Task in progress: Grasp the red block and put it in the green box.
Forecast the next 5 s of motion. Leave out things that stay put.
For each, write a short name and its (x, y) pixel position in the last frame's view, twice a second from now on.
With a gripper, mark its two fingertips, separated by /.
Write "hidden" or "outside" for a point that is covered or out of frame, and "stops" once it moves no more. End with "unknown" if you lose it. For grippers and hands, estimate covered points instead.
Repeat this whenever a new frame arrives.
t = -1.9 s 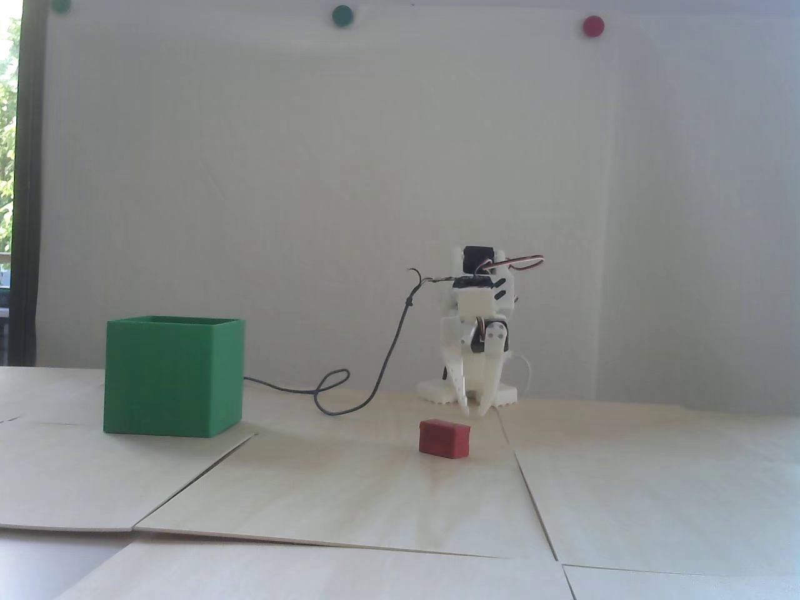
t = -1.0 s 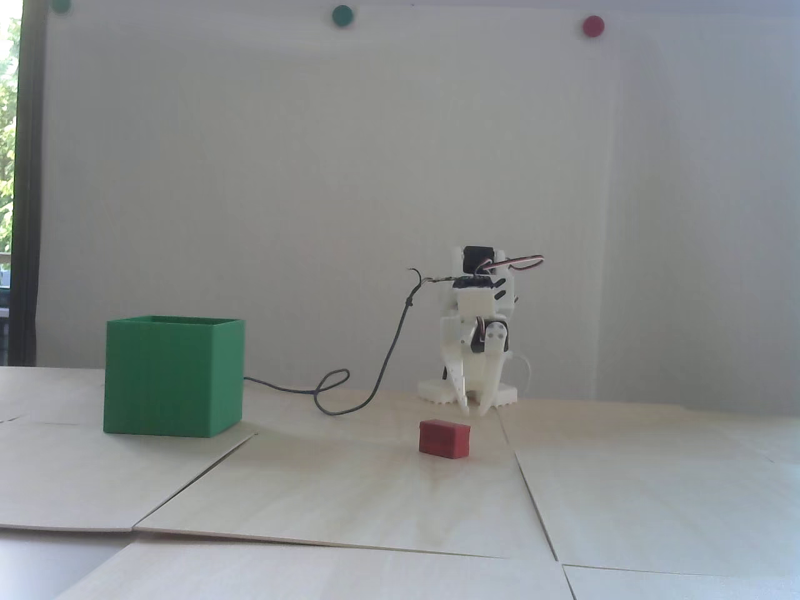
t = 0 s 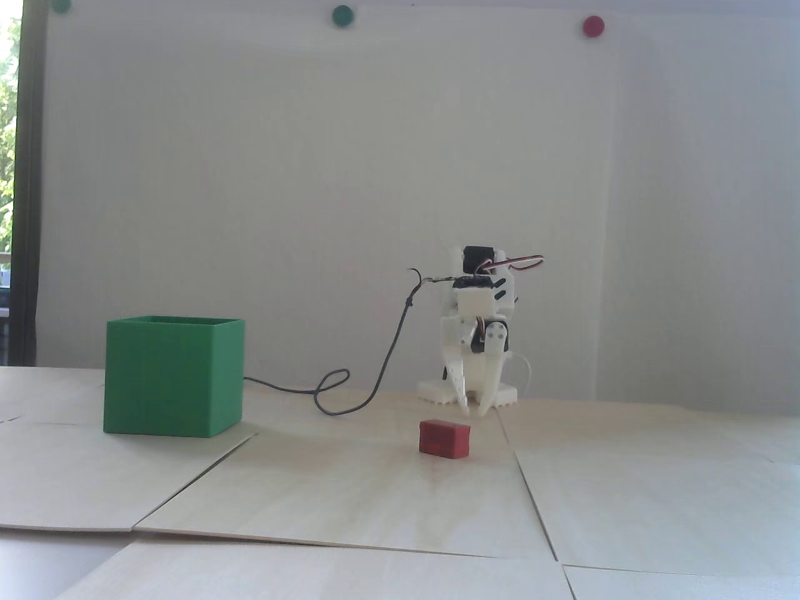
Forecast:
gripper: (474, 406)/(475, 406) (474, 406)/(475, 406) (474, 406)/(475, 406) (474, 406)/(475, 406) (470, 345)/(471, 344) (397, 276)/(398, 276) (394, 310)/(394, 309) (468, 309)/(469, 309) (417, 343)/(417, 343) (423, 377)/(424, 377) (397, 416)/(397, 416)

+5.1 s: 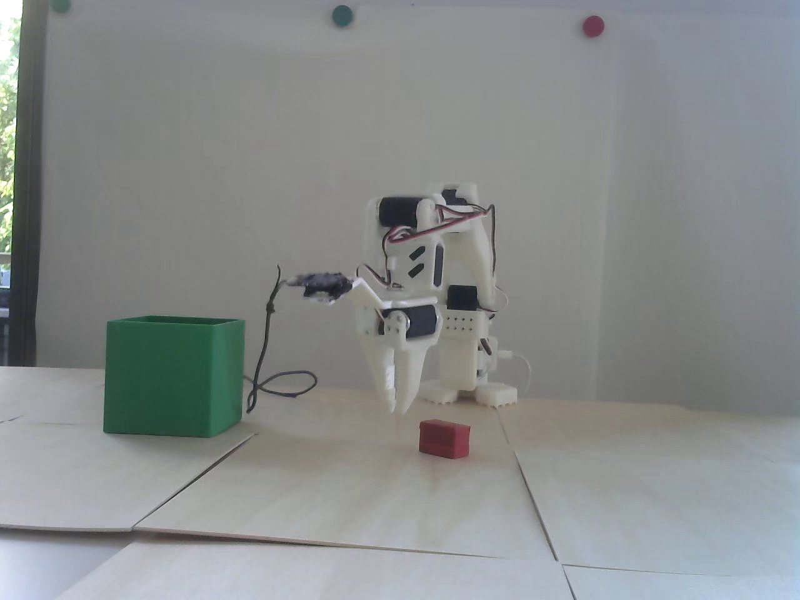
gripper: (394, 411)/(394, 411) (443, 405)/(444, 405) (454, 408)/(476, 411) (454, 407)/(505, 414) (453, 427)/(504, 436) (451, 419)/(501, 428) (442, 435)/(492, 444) (440, 435)/(492, 440) (440, 439)/(464, 442) (435, 438)/(486, 444) (436, 436)/(492, 443)

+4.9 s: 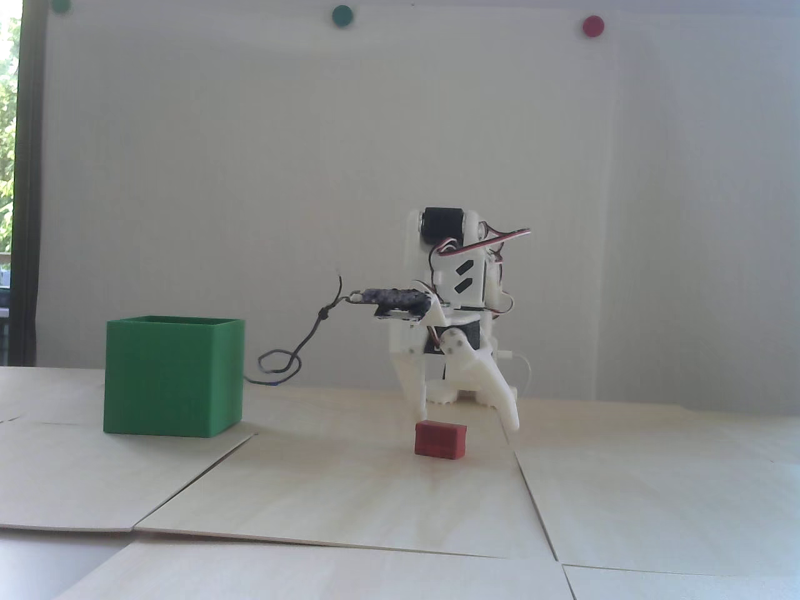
red block: (440, 440) (440, 440) (440, 440) (440, 440) (440, 440) (440, 440) (439, 440) (438, 440) (438, 440) (438, 440) (411, 437)
gripper: (435, 437)/(491, 443) (437, 434)/(492, 441) (444, 454)/(501, 461) (444, 455)/(500, 461) (445, 451)/(499, 458) (436, 447)/(485, 454) (412, 445)/(452, 452) (404, 424)/(443, 429) (404, 432)/(443, 438) (404, 432)/(443, 438) (406, 430)/(415, 432)

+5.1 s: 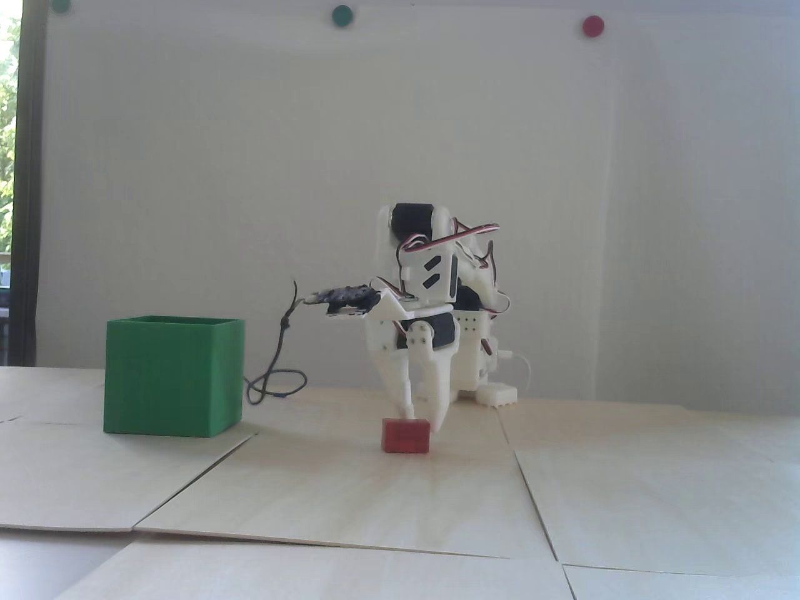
gripper: (406, 431)/(414, 432) (406, 432)/(444, 438) (372, 429)/(395, 434) (372, 428)/(385, 434) (376, 442)/(387, 450) (367, 433)/(378, 436) (366, 432)/(379, 435) (358, 421)/(372, 420) (353, 442)/(368, 440) (366, 448)/(387, 449) (377, 435)/(400, 438)

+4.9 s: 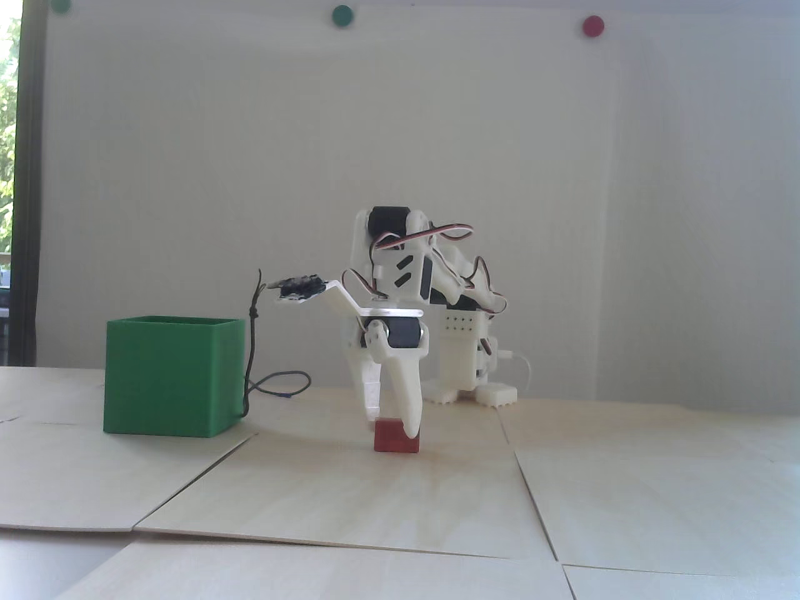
red block: (398, 435) (394, 434) (391, 421) (305, 277) (254, 194) (256, 202) (257, 210) (284, 212) (277, 205) (203, 194) (195, 185)
gripper: (377, 435)/(400, 438) (383, 446)/(392, 448) (379, 432)/(385, 433) (297, 218)/(300, 213) (234, 190)/(235, 186) (223, 164)/(225, 159) (234, 210)/(234, 207) (268, 216)/(270, 212) (238, 198)/(240, 194) (184, 185)/(186, 180) (173, 167)/(182, 147)

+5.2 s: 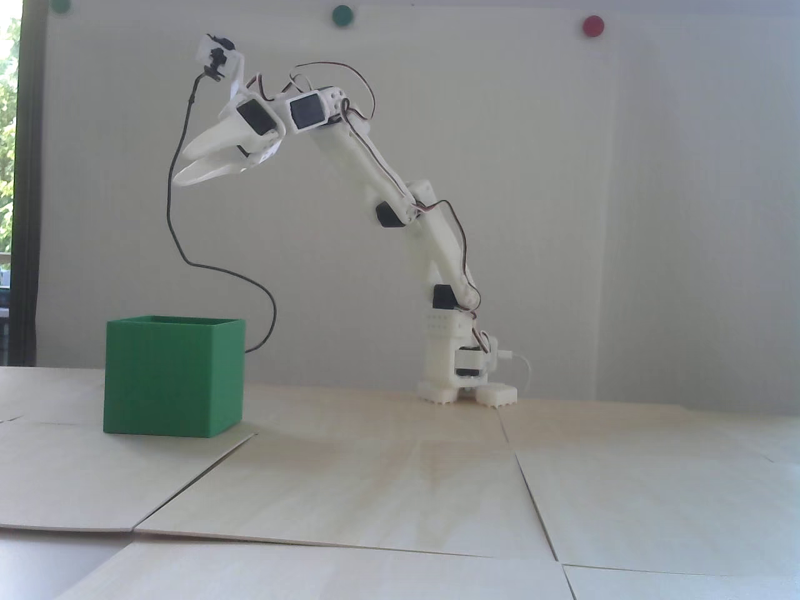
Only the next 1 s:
gripper: (173, 167)/(179, 155) (306, 246)/(306, 245) (436, 340)/(436, 340)

